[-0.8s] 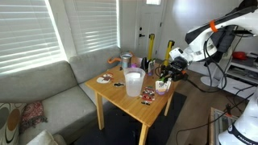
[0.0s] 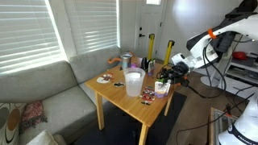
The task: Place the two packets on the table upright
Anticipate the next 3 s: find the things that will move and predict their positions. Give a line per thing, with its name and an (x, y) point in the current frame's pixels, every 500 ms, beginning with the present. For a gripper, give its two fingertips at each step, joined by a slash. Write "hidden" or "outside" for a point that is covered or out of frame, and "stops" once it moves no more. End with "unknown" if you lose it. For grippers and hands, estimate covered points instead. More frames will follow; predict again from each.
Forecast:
gripper: (160, 82)/(164, 84) (158, 81)/(167, 85) (158, 77)/(171, 84) (161, 70)/(174, 76) (170, 63)/(182, 66) (183, 60)/(196, 63) (185, 55)/(198, 58)

